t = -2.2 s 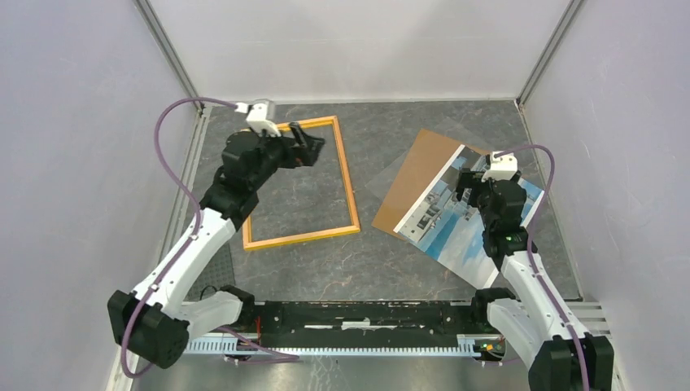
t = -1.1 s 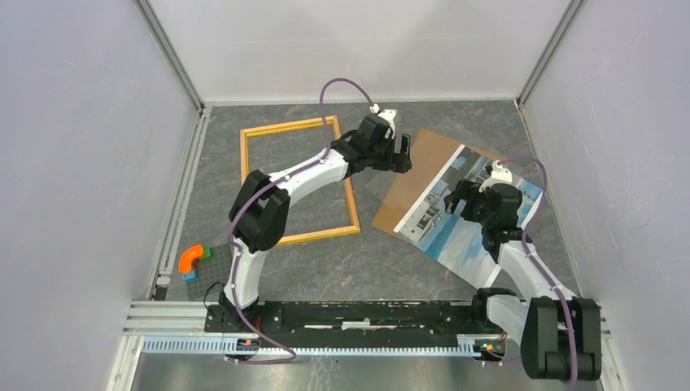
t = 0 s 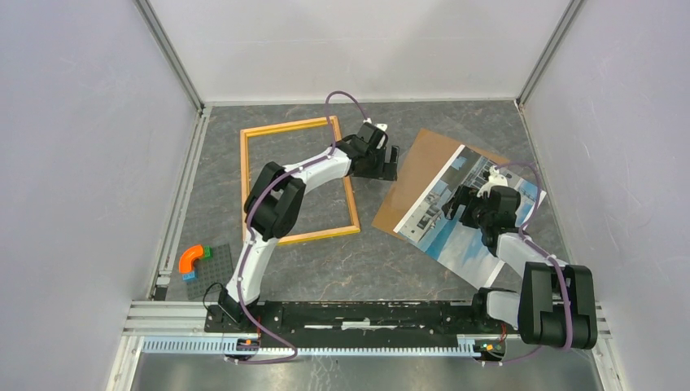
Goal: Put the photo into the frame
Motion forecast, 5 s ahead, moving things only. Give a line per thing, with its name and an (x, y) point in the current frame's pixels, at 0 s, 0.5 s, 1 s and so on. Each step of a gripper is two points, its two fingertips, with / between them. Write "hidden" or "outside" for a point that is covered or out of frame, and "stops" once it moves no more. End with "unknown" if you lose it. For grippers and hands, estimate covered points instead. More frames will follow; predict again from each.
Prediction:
clear glazing sheet: (441, 187) (441, 187) (441, 187) (441, 187) (437, 185) (427, 180) (389, 175) (345, 169) (317, 171) (319, 180) (318, 179)
robot's left gripper: (371, 176)/(396, 179) (374, 179)/(394, 176) (380, 185)/(389, 179) (392, 183)/(396, 179) (395, 185)/(395, 185) (377, 182)/(377, 182) (344, 178)/(344, 178) (285, 184)/(285, 184) (282, 195)/(282, 195) (277, 210)/(277, 210) (272, 216)/(281, 209)
robot's right gripper: (444, 206)/(467, 213) (443, 203)/(466, 209) (441, 202)/(464, 207) (441, 202)/(463, 207) (441, 206)/(465, 211) (451, 206)/(478, 211) (457, 205)/(486, 210) (452, 207)/(480, 211) (409, 220)/(430, 218) (372, 196)/(386, 199) (358, 199)/(369, 203)

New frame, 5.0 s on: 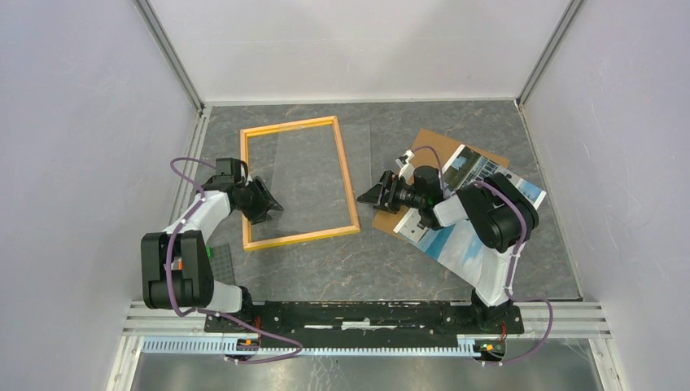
clear glazing sheet: (318, 179) (314, 173) (310, 167) (285, 163) (272, 167) (284, 173) (291, 176) stops
robot's left gripper: (272, 217)/(282, 209) (271, 222)/(287, 209) (259, 205)/(284, 192) (233, 130)/(263, 118) (244, 113)/(273, 103) (263, 130)/(292, 123) (269, 130)/(297, 125) stops
robot's right gripper: (358, 199)/(369, 204) (354, 191)/(361, 196) (357, 194)/(357, 194) (319, 173)/(319, 173) (303, 171)/(303, 171) (323, 181)/(323, 181) (327, 186)/(327, 186) (328, 186)/(328, 186) (330, 188)/(330, 188) stops

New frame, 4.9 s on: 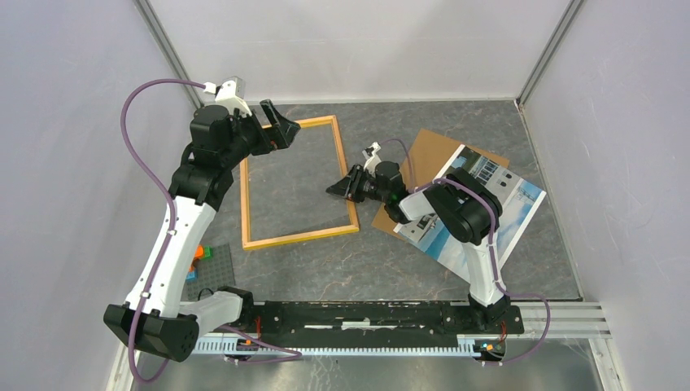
robot's left gripper: (270, 131)/(298, 125) (270, 131)/(298, 125) (273, 133)/(300, 128) (329, 161)/(351, 159) (378, 211)/(401, 215) (389, 215)/(414, 217) (392, 224)/(419, 222) (408, 231)/(433, 226) (420, 226)/(442, 219) (427, 206)/(446, 198) (432, 201)/(446, 197)
robot's right gripper: (328, 190)/(332, 191) (328, 188)/(341, 190) (363, 180)/(387, 173) (451, 211)/(482, 215) (470, 225)/(494, 239) (479, 229)/(504, 243) (476, 225)/(501, 239) stops

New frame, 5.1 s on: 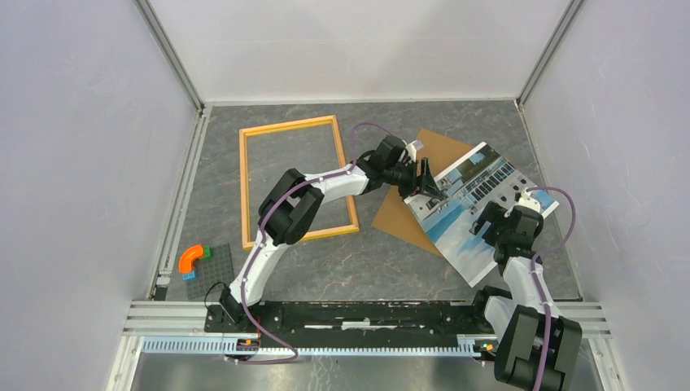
photo of a white building and blue sky: (480, 211) (471, 209) (390, 192) (310, 175) (237, 159) (246, 163) (286, 175) (292, 178) stops
robot's left gripper: (430, 203)/(443, 199) (428, 205)/(428, 205) (363, 189)/(363, 189) (266, 201)/(266, 201) (210, 172)/(210, 172) (281, 181)/(281, 181) (319, 196)/(319, 196) (320, 195)/(320, 195) (319, 194)/(320, 194) (312, 196)/(338, 205) (330, 181)/(357, 182)
robot's right gripper: (474, 223)/(499, 236) (474, 223)/(499, 236) (471, 217)/(498, 227) (467, 212)/(495, 219) (456, 215)/(482, 219) (451, 216)/(478, 220) stops

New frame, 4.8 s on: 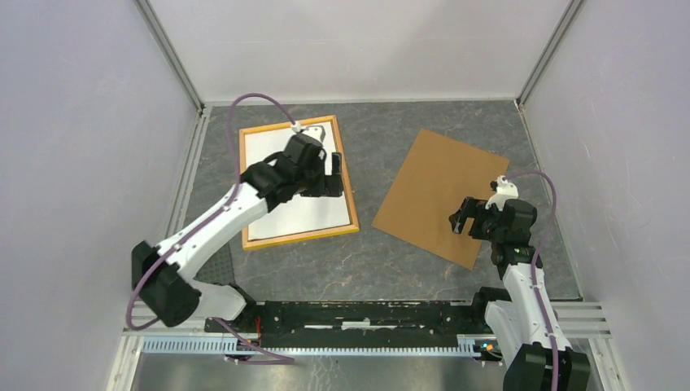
brown backing board: (443, 195) (443, 195) (443, 195) (444, 196) (448, 199) (456, 198) (466, 196) stops
robot's left gripper: (313, 187)/(343, 188) (365, 181)/(386, 179) (381, 179)/(406, 177) (377, 194)/(402, 191) (392, 204)/(415, 199) (407, 197)/(419, 185) (418, 197)/(422, 189) (418, 198)/(421, 189) (414, 198)/(418, 187) (401, 215)/(421, 207) (408, 217)/(429, 208)
robot's right gripper: (450, 217)/(477, 220) (450, 221)/(476, 225) (462, 222)/(488, 232) (464, 221)/(491, 231) (464, 220)/(490, 230) (465, 217)/(491, 226) (461, 212)/(487, 221) (460, 209)/(486, 217) (497, 212)/(523, 228) (496, 216)/(519, 233) (491, 212)/(514, 229)

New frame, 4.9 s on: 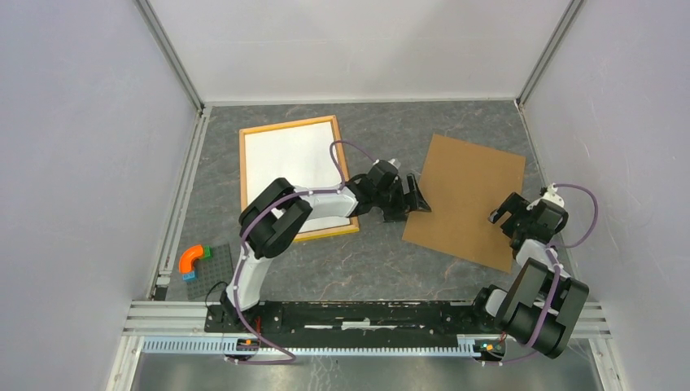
brown backing board: (467, 202) (465, 197) (458, 188) (444, 181) (427, 174) (361, 133) (309, 140) (284, 145) (287, 153) (282, 158) (277, 161)
robot's left gripper: (408, 218)/(430, 210) (408, 210)/(417, 194) (423, 202)/(424, 188) (414, 209)/(417, 206) (406, 198)/(406, 198) (325, 146)/(325, 146) (273, 149)/(273, 149) (299, 161)/(299, 161) (309, 172)/(309, 172) (303, 175)/(303, 175) (298, 178)/(298, 178)
robot's right gripper: (492, 212)/(515, 229) (486, 212)/(510, 227) (473, 208)/(493, 222) (469, 209)/(490, 222) (469, 210)/(493, 221) (472, 202)/(499, 210) (469, 208)/(495, 217) stops

